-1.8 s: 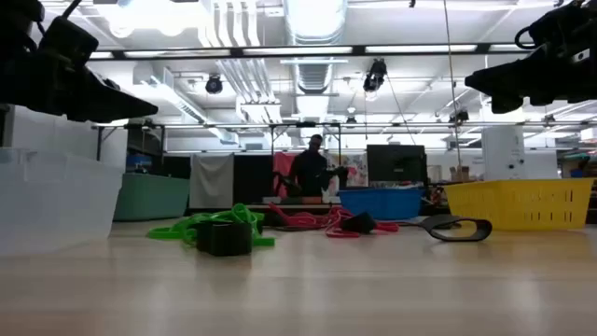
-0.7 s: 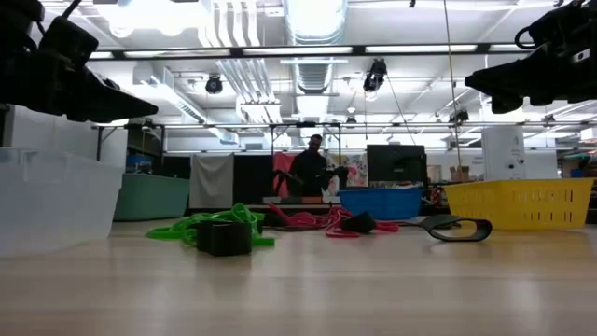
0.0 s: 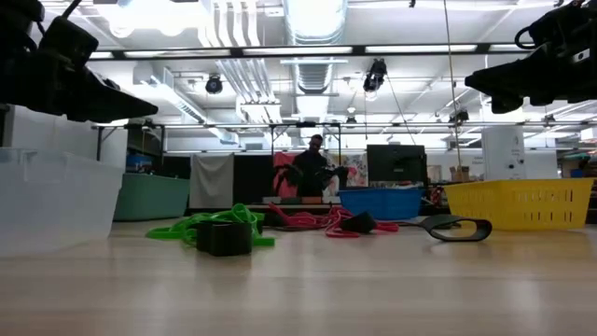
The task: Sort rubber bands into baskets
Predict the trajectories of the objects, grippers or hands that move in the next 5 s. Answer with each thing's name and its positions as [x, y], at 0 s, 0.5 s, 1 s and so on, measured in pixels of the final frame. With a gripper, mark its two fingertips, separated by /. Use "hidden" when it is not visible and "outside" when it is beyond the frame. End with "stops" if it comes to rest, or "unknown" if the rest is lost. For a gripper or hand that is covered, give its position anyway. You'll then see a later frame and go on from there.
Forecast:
robot's left gripper: [155, 111]/[150, 109] [155, 111]/[150, 109] [155, 110]/[150, 109] [159, 77]/[155, 71] [145, 11]/outside [188, 40]/[185, 28] [197, 80]/[194, 76] [210, 87]/[209, 82] [211, 99]/[211, 95] stops
robot's right gripper: [473, 93]/[468, 96] [473, 93]/[468, 96] [473, 93]/[468, 96] [471, 85]/[467, 91] [455, 70]/[453, 76] [424, 54]/[422, 58] [385, 55]/[384, 59] [335, 46]/[335, 49] [327, 103]/[326, 103] [346, 194]/[344, 194] [345, 201]/[344, 200]

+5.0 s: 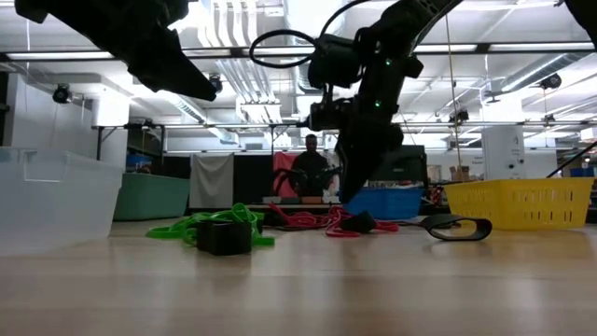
thin purple-red rubber band: [347, 218] [347, 218] [347, 218] [342, 208] [334, 198] [343, 203] [351, 213] [353, 219] [352, 218] [351, 217] [348, 213]
red rubber band: [308, 217] [308, 217] [308, 217] [309, 210] [311, 203] [311, 213] stops
robot's left gripper: [213, 97]/[213, 93] [218, 88]/[220, 84] [221, 85]/[222, 80] stops
robot's right gripper: [345, 201]/[344, 200] [344, 211]/[342, 209] [344, 228]/[344, 228] [335, 193]/[335, 193] [308, 160]/[308, 160] [344, 179]/[346, 180] [353, 179]/[355, 179] [353, 221]/[353, 217] [351, 209]/[351, 209] [350, 208]/[350, 207] [348, 219]/[349, 216]

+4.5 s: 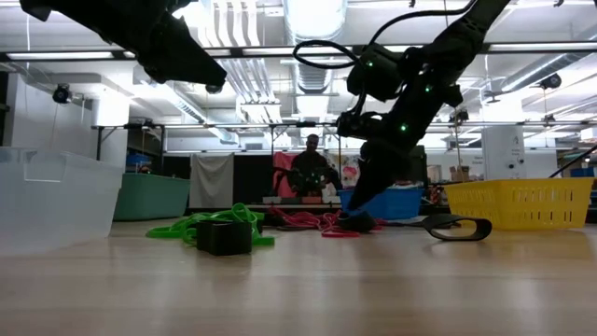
thin purple-red rubber band: [351, 217] [348, 213] [345, 209] [341, 204] [338, 177] [335, 149] [338, 93] [333, 63] [318, 71] [312, 59] [314, 58]
red rubber band: [310, 218] [311, 217] [312, 217] [312, 216] [316, 210] [320, 204] [330, 164] [331, 140] [319, 143] [316, 133] [315, 128]
robot's left gripper: [223, 81]/[224, 76] [223, 81]/[224, 76] [224, 87]/[225, 82] [232, 89]/[234, 85] [233, 83]/[235, 79] [232, 85]/[234, 81] [231, 86]/[234, 83] [234, 81]/[237, 77] [258, 84]/[265, 78] [279, 118]/[289, 113] [313, 115]/[320, 106]
robot's right gripper: [350, 208]/[350, 207] [348, 219]/[349, 216] [347, 223]/[347, 223] [342, 184]/[342, 184] [338, 118]/[338, 118] [328, 93]/[328, 93] [339, 30]/[339, 30] [322, 21]/[322, 21] [308, 16]/[308, 16] [306, 2]/[306, 2] [306, 3]/[306, 3]

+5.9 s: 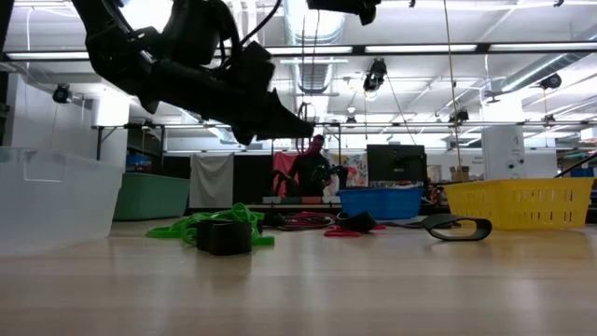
thin purple-red rubber band: [310, 62] [333, 89] [344, 97] [347, 110] [434, 127] [490, 154] [504, 197] [505, 217] stops
red rubber band: [306, 133] [278, 177] [268, 193] [265, 217] stops
robot's left gripper: [312, 131]/[312, 131] [276, 149]/[276, 149] [273, 154]/[273, 154] [262, 162]/[266, 163] [266, 120]/[270, 118] [258, 80]/[261, 74] [257, 93]/[260, 88] [238, 117]/[240, 114] [219, 135]/[220, 132] [231, 123]/[232, 120] [237, 116]/[238, 113]
robot's right gripper: [309, 1]/[309, 1] [339, 39]/[339, 39] [341, 45]/[341, 45] [351, 62]/[351, 62] [433, 70]/[433, 70] [499, 121]/[499, 121] [512, 140]/[515, 139] [417, 120]/[421, 124] [340, 137]/[339, 139] [318, 202]/[318, 200] [313, 226]/[314, 224]

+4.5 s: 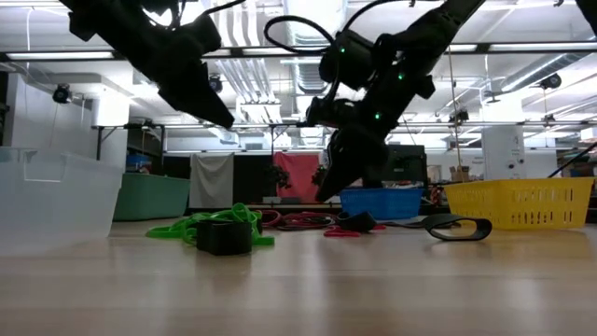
thin dark rubber band: [306, 223] [309, 218] [312, 213] [314, 208] [316, 203] [314, 212] [312, 219] [312, 219] [312, 219] [312, 219] [310, 209]
robot's left gripper: [231, 123]/[232, 120] [237, 116]/[238, 113] [239, 115]/[241, 112] [243, 109]/[246, 105] [245, 110]/[248, 105] [259, 124]/[264, 121] [287, 149]/[293, 149] [294, 197]/[303, 200] [292, 212]/[298, 215] [296, 212]/[296, 212] [301, 187]/[301, 187]
robot's right gripper: [318, 202]/[318, 200] [313, 226]/[314, 224] [311, 191]/[311, 191] [303, 124]/[303, 125] [322, 179]/[322, 179] [330, 173]/[332, 174] [335, 153]/[340, 157] [337, 144]/[343, 149] [339, 147]/[345, 152] [343, 152]/[348, 157] [343, 153]/[348, 157]

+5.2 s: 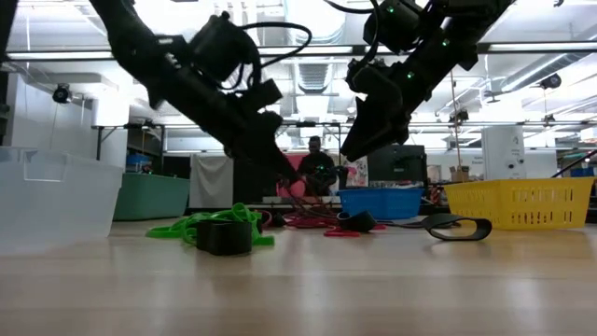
thin dark rubber band: [309, 203] [308, 212] [308, 219] stops
robot's left gripper: [290, 172]/[290, 172] [267, 188]/[271, 189] [281, 204]/[288, 207] [288, 212]/[291, 213] [279, 204]/[282, 206] [290, 205]/[290, 207] [290, 216]/[292, 218] [293, 208]/[293, 208] [278, 200]/[278, 200] [288, 199]/[286, 204] [285, 203]/[283, 207]

